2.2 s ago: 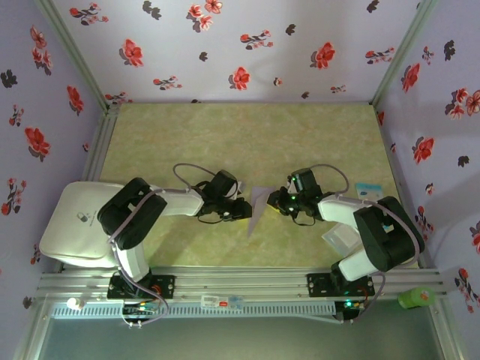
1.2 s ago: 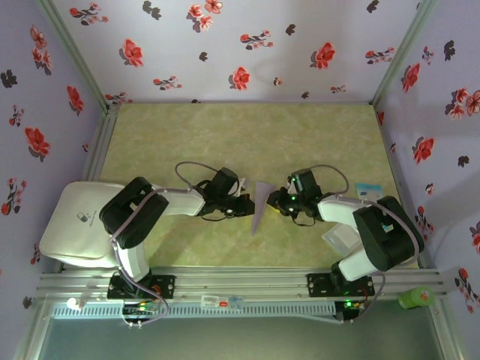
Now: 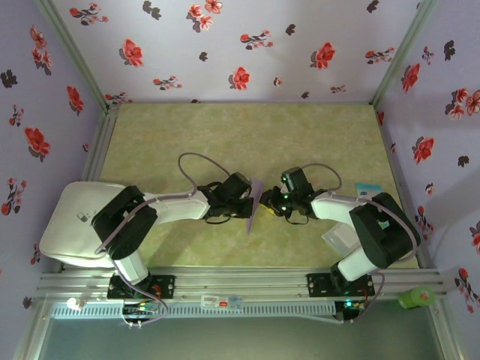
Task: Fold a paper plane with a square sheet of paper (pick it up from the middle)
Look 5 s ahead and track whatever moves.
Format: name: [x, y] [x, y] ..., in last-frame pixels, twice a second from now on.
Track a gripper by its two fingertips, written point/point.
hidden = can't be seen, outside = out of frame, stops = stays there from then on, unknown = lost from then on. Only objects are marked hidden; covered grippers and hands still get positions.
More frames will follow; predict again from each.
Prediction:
robot's left gripper: [250, 210]/[250, 210] [250, 210]/[250, 210] [247, 209]/[251, 210] [243, 206]/[252, 207] [243, 206]/[252, 206] [243, 205]/[253, 206] [242, 204]/[252, 204] [244, 206]/[253, 206] [246, 208]/[252, 208] stops

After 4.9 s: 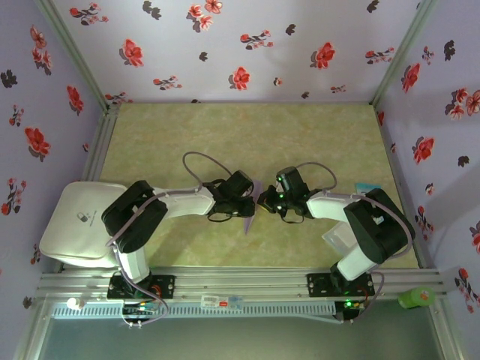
purple paper plane: [252, 201] [253, 201] [241, 200] [238, 199] [238, 199] [238, 199] [241, 198] [244, 196] stops
robot's left gripper: [248, 210]/[252, 210] [250, 208]/[251, 208] [237, 203]/[238, 203] [235, 206]/[235, 206] [236, 205]/[237, 205] [236, 206]/[238, 206] [238, 205]/[242, 205] [238, 203]/[246, 203] [239, 201]/[247, 201] [237, 199]/[247, 198] [232, 183]/[245, 182]
robot's right gripper: [258, 203]/[259, 203] [257, 202]/[262, 205] [267, 197]/[274, 201] [270, 200]/[276, 204] [270, 201]/[276, 206] [269, 201]/[275, 206] [269, 201]/[275, 206] [273, 197]/[279, 203] [278, 197]/[285, 203] [280, 197]/[287, 203] [287, 190]/[296, 196]

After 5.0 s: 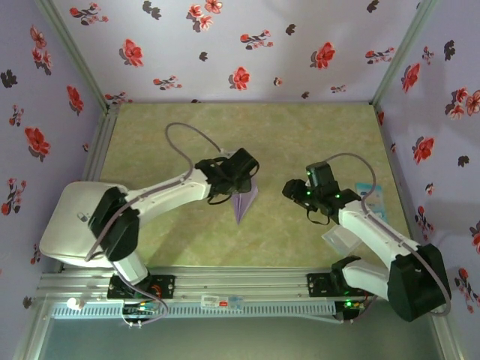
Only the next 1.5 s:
robot's left gripper: [231, 183]/[244, 181] [175, 176]/[190, 170] [136, 174]/[160, 172] [134, 168]/[158, 167]
robot's right gripper: [287, 190]/[297, 196] [317, 167]/[338, 174] [322, 171]/[345, 174] [324, 166]/[349, 170]

